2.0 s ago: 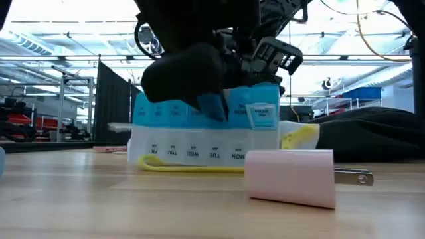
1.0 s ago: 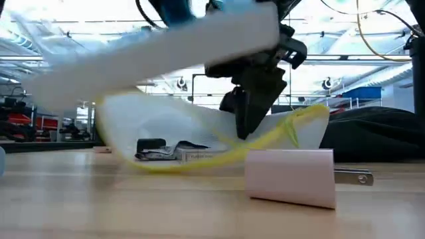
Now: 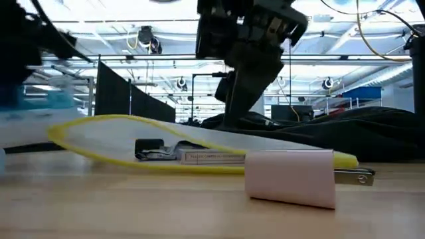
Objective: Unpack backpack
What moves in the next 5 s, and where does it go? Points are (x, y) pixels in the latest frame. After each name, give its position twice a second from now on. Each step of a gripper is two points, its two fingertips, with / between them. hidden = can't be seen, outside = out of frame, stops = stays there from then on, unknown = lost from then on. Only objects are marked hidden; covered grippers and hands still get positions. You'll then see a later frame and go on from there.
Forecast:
blue and white pill organizer: (30, 121) (34, 130) (39, 140) (42, 147) stops
white mesh pouch with yellow trim: (198, 145) (201, 145) (204, 146) (206, 146) (206, 147) (212, 146) (224, 122) (222, 115) (215, 120) (209, 124) (214, 135)
playing card box: (211, 156) (213, 156) (214, 156) (215, 156) (215, 156) (215, 156) (219, 155) (220, 155) (212, 156) (202, 157) (209, 159)
blue and white plastic packet: (183, 151) (184, 151) (185, 151) (186, 151) (186, 151) (186, 153) (207, 151) (214, 150) (207, 150) (199, 151) hidden
left gripper: (5, 113)/(17, 106) (35, 92)/(51, 92) (66, 71)/(86, 78) (92, 51)/(122, 64) (128, 138)/(145, 129) (153, 140)/(161, 129) (179, 86)/(179, 79) (203, 71)/(199, 65) (203, 82)/(202, 75) (196, 92)/(198, 84) (181, 117)/(186, 111)
right gripper: (224, 127)/(229, 126) (228, 122)/(235, 123) (232, 116)/(241, 120) (234, 111)/(244, 118) (237, 116)/(245, 120) (248, 119)/(254, 123) (208, 88)/(220, 97) (196, 107)/(210, 113) (195, 130)/(207, 133) (191, 143)/(201, 146) (197, 152)/(207, 154)

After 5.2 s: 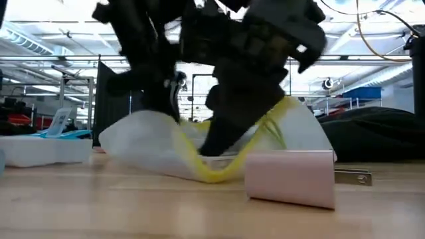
white mesh pouch with yellow trim: (218, 141) (225, 136) (227, 143) (226, 142) (227, 135) (229, 131) (228, 135) (228, 139) (227, 138) (216, 114) (208, 99)
playing card box: (216, 161) (232, 157) hidden hidden hidden (239, 161) (234, 162) (229, 155) (224, 137) (214, 74) (209, 36)
pink wall charger: (292, 178) (292, 178) (292, 178) (292, 178) (292, 178) (292, 178) (292, 178) (292, 178) (295, 178) (312, 182) (323, 185)
black USB charger: hidden hidden (154, 149) (148, 150) (141, 152) (139, 153) (133, 155) hidden hidden hidden (134, 149)
blue and white plastic packet: hidden (212, 151) hidden hidden hidden (212, 154) hidden hidden (211, 162) (204, 160) (201, 157)
left gripper: (174, 129)/(181, 124) (184, 120)/(190, 115) (185, 136)/(193, 130) (174, 137)/(185, 132) (181, 119)/(191, 114) (197, 100)/(207, 96) (195, 129)/(203, 122) (190, 141)/(199, 133) (187, 133)/(197, 126) (183, 71)/(192, 66) (186, 34)/(194, 33)
right gripper: (201, 155)/(212, 157) (246, 158)/(254, 162) (264, 163)/(276, 166) (277, 167)/(289, 169) (277, 166)/(287, 169) (280, 166)/(289, 169) (276, 165)/(285, 168) (270, 165)/(279, 167) (261, 153)/(271, 156) (232, 81)/(243, 86) (213, 34)/(224, 41)

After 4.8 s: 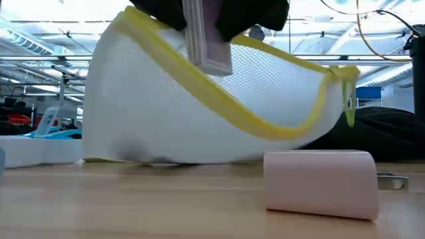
white mesh pouch with yellow trim: (209, 98) (211, 105) (212, 109) (207, 119) (201, 131) (204, 138) (206, 137) (201, 130) (194, 123) (190, 125) (188, 133)
playing card box: (207, 33) (209, 49) (209, 56) (198, 91) (185, 115) (188, 123) (197, 132) (193, 136) (186, 137) (180, 137) (177, 137)
black USB charger: (130, 149) (142, 150) hidden (147, 149) (146, 150) (149, 150) (149, 151) (146, 150) (141, 150) (139, 150) (137, 150)
blue and white plastic packet: (199, 158) (207, 153) (209, 151) (198, 153) (193, 155) stops
left gripper: (181, 31)/(189, 28) (194, 51)/(200, 56) (196, 61)/(201, 68) (184, 79)/(192, 80) (169, 116)/(179, 111) (172, 135)/(181, 129) (177, 133)/(185, 126) (168, 116)/(177, 115) (157, 95)/(167, 102) (148, 83)/(158, 87) (141, 76)/(148, 71)
right gripper: (214, 35)/(225, 41) (208, 40)/(217, 47) (205, 42)/(213, 49) (200, 75)/(207, 82) (190, 114)/(197, 121) (192, 136)/(200, 143) (212, 126)/(220, 139) (212, 105)/(223, 119) (203, 86)/(217, 98) (189, 90)/(204, 105) (171, 109)/(186, 132)

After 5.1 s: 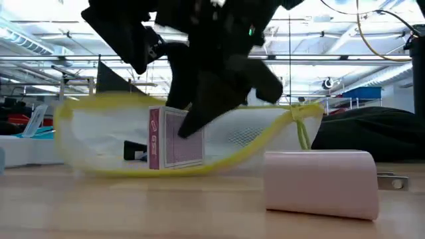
white mesh pouch with yellow trim: (187, 135) (186, 130) (176, 139) (169, 148) (169, 154) (169, 154) (179, 149) (194, 150) (206, 153) (206, 153) (188, 129)
playing card box: (176, 137) (176, 57) (168, 38) (157, 89) (179, 139) (179, 139) (179, 139) (179, 139) (179, 139) (179, 139) hidden
black USB charger: (137, 150) (138, 150) (138, 149) (138, 149) (138, 149) (138, 149) (136, 150) (144, 153) (158, 153) (157, 153) (151, 154)
blue and white plastic packet: (194, 154) (200, 154) (202, 154) (202, 154) hidden hidden (199, 156) (209, 159) (219, 159) (218, 159) hidden
left gripper: (139, 75)/(146, 68) (136, 63)/(142, 56) (129, 41)/(142, 35) (128, 55)/(133, 46) (128, 67)/(133, 62) (149, 95)/(153, 90) (138, 147)/(147, 145) stops
right gripper: (167, 113)/(182, 137) (169, 49)/(181, 65) (167, 37)/(170, 48) (163, 75)/(160, 84) (192, 84)/(196, 87) (213, 86)/(219, 96) (248, 90)/(259, 110) (258, 113)/(279, 133) (312, 153)/(332, 166) (329, 161)/(365, 175) (232, 135)/(253, 143)

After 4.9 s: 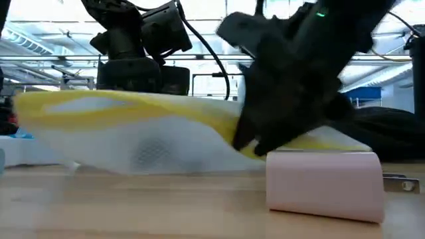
white mesh pouch with yellow trim: (187, 133) (193, 113) (198, 129) (194, 136) (196, 151) (196, 151) (198, 157) (206, 157) (216, 150) (202, 142) (199, 147)
pink wall charger: (327, 186) (327, 186) (327, 186) (327, 186) (327, 186) (327, 186) (327, 186) (340, 188) (393, 198) stops
black USB charger: (153, 154) (145, 152) (143, 153) (143, 153) (143, 153) (143, 153) (143, 155) (149, 156) (157, 154) hidden (143, 155)
blue and white plastic packet: hidden (212, 159) (212, 158) (212, 158) (212, 158) (212, 158) hidden hidden (231, 159) (230, 157) (224, 160)
left gripper: (141, 147)/(150, 145) (141, 147)/(150, 145) (141, 147)/(150, 145) (141, 147)/(150, 145) (141, 147)/(150, 145) (141, 147)/(150, 145) (141, 147)/(150, 145) (141, 147)/(151, 144) (142, 146)/(152, 143) (137, 145)/(146, 143) (131, 147)/(141, 145)
right gripper: (236, 149)/(258, 155) (215, 80)/(232, 92) (190, 80)/(206, 94) (237, 37)/(252, 68) (238, 43)/(262, 88) (129, 68)/(163, 110) (113, 127)/(141, 151) (172, 171)/(193, 175) (175, 143)/(194, 151) (156, 130)/(171, 137) (146, 144)/(164, 154)

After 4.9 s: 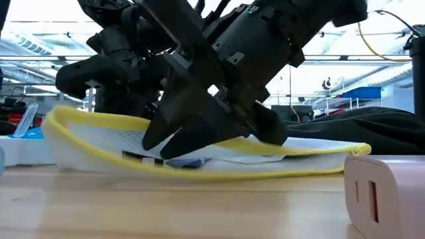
white mesh pouch with yellow trim: (201, 149) (194, 139) (190, 138) (194, 140) (199, 140) (203, 140) (206, 140) (210, 148) (214, 158) stops
black USB charger: (143, 155) hidden (139, 154) (188, 156) (250, 158) (314, 163) (363, 166) (379, 166) hidden hidden hidden
blue and white plastic packet: (222, 161) (230, 157) (231, 156) (258, 162) (278, 166) (274, 163) (299, 163) (365, 164) (405, 159) stops
left gripper: (131, 147)/(141, 145) (130, 147)/(140, 145) (122, 147)/(131, 145) (115, 147)/(124, 145) (112, 147)/(121, 145) (112, 147)/(121, 145) (112, 147)/(121, 145) (125, 147)/(136, 144) (145, 145)/(159, 143) stops
right gripper: (145, 149)/(163, 158) (150, 125)/(170, 139) (135, 120)/(156, 134) (166, 146)/(194, 157) (204, 161)/(241, 168) (231, 149)/(279, 154) (299, 152)/(339, 155) (395, 163)/(407, 168) (424, 156)/(424, 163) outside outside

